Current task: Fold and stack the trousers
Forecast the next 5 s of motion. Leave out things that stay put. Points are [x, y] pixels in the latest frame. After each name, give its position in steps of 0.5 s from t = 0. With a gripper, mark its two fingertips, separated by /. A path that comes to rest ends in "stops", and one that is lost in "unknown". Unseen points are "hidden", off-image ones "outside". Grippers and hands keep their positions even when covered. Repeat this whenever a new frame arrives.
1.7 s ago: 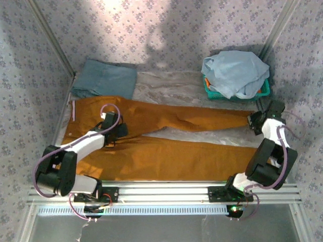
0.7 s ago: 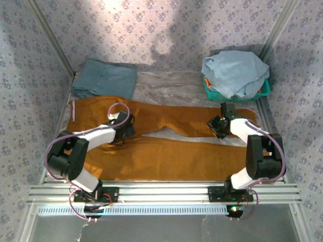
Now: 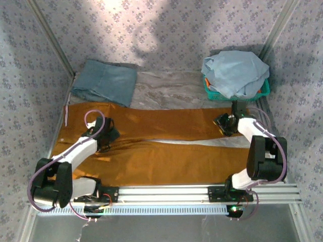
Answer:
brown trousers: [154, 145] [154, 145] [154, 145] [154, 145] [154, 145] [153, 141] [153, 139] stops
robot's left gripper: [102, 142]/[114, 133] [120, 118]/[133, 111] [124, 119]/[137, 111] [120, 117]/[134, 109] [106, 143]/[119, 133] [108, 145]/[121, 135] [109, 141]/[120, 130] [105, 125]/[118, 114] [105, 128]/[116, 117] [94, 122]/[106, 110] [99, 143]/[111, 131]
robot's right gripper: [215, 122]/[220, 129] [199, 114]/[199, 114] [206, 115]/[206, 115] [206, 111]/[206, 111] [216, 145]/[222, 150] [217, 145]/[223, 151] [223, 132]/[228, 138] [201, 119]/[206, 123] [207, 124]/[211, 129] [204, 119]/[209, 124] [183, 131]/[189, 134]

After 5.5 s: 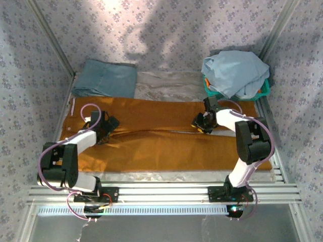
brown trousers: [156, 135] [156, 135] [156, 135] [157, 135] [158, 135] [159, 134] [160, 134] [160, 132] [159, 128] [157, 122] [155, 115]
robot's left gripper: [103, 135]/[114, 123] [68, 141]/[76, 124] [65, 173]/[64, 157] [66, 166]/[66, 162] [65, 155]/[65, 155] [68, 146]/[68, 146] [68, 142]/[68, 142] [66, 139]/[66, 139] [63, 131]/[63, 131] [64, 102]/[64, 102] [68, 92]/[68, 92]
robot's right gripper: [194, 125]/[199, 129] [189, 124]/[194, 127] [184, 126]/[190, 128] [185, 126]/[191, 129] [202, 124]/[209, 129] [231, 146]/[236, 157] [227, 162]/[231, 172] [228, 169]/[228, 169] [233, 149]/[233, 149] [229, 115]/[229, 115] [222, 103]/[222, 103]

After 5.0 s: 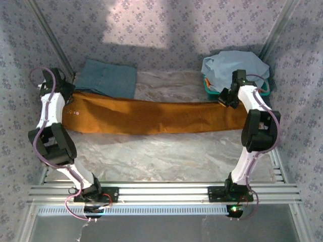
brown trousers: [155, 115] [156, 116] [156, 116] [156, 116] [156, 116] [156, 115] [155, 121] [153, 128] [150, 135] stops
robot's left gripper: [68, 92]/[68, 92] [70, 92]/[76, 83] [71, 120]/[80, 105] [76, 138]/[82, 124] [81, 130]/[83, 123] [80, 121]/[80, 121] [76, 126]/[76, 126] [71, 147]/[71, 147] [60, 144]/[65, 128] [96, 129]/[104, 117] [98, 136]/[106, 124]
robot's right gripper: [222, 103]/[222, 103] [216, 100]/[223, 105] [198, 105]/[208, 109] [209, 125]/[219, 134] [209, 124]/[215, 131] [214, 128]/[214, 128] [217, 127]/[217, 127] [217, 140]/[217, 140] [221, 128]/[226, 135] [216, 113]/[216, 113] [213, 115]/[213, 115]

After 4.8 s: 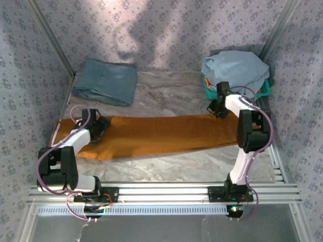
brown trousers: [150, 135] [149, 136] [147, 138] [145, 139] [143, 141] [143, 141] [143, 141] [143, 141] [135, 140] [127, 140] [120, 140]
robot's left gripper: [98, 135]/[106, 124] [96, 136]/[105, 124] [105, 135]/[116, 124] [101, 144]/[111, 130] [95, 144]/[104, 130] [101, 139]/[112, 126] [102, 140]/[113, 127] [102, 139]/[112, 126] [99, 139]/[110, 126] [96, 140]/[107, 127] [96, 140]/[106, 126]
robot's right gripper: [214, 114]/[214, 114] [211, 113]/[217, 117] [212, 125]/[215, 126] [214, 138]/[220, 142] [226, 138]/[231, 144] [236, 124]/[243, 133] [253, 138]/[257, 149] [254, 145]/[254, 145] [235, 120]/[235, 120] [185, 113]/[185, 113] [161, 110]/[161, 110]

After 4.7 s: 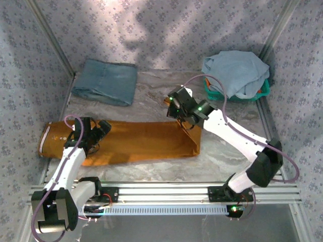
brown trousers: [123, 139] [118, 141] [115, 141] [113, 142] [113, 142] [113, 142] [113, 142] [113, 142] [113, 142] [117, 141] [138, 138]
robot's left gripper: [96, 140]/[107, 127] [95, 139]/[106, 125] [95, 139]/[105, 125] [95, 139]/[105, 125] [94, 137]/[105, 124] [119, 129]/[132, 120] [125, 138]/[137, 130] [123, 140]/[136, 133] [120, 144]/[134, 137] [117, 141]/[132, 134] [112, 133]/[126, 124]
robot's right gripper: [174, 110]/[174, 110] [145, 119]/[145, 119] [132, 133]/[132, 133] [124, 144]/[124, 144] [121, 143]/[130, 144] [173, 130]/[175, 130] [183, 141]/[183, 141] [188, 132]/[194, 135] [181, 140]/[186, 141] [190, 138]/[191, 138] [234, 126]/[234, 126]

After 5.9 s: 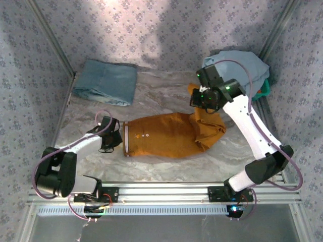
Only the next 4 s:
brown trousers: [176, 131] [166, 134] [159, 136] [157, 137] [156, 137] [157, 138] [158, 137] [165, 136] [174, 135]
robot's left gripper: [117, 142]/[117, 142] [117, 142]/[117, 142] [117, 142]/[117, 142] [116, 142]/[116, 142] [100, 138]/[105, 133] [129, 129]/[134, 126] [127, 138]/[132, 135] [138, 122]/[144, 121] [157, 111]/[163, 111]
robot's right gripper: [196, 102]/[196, 102] [151, 111]/[151, 111] [129, 126]/[129, 126] [120, 133]/[127, 134] [152, 114]/[156, 115] [175, 140]/[175, 140] [175, 149]/[175, 149] [188, 113]/[188, 113] [199, 134]/[199, 134]

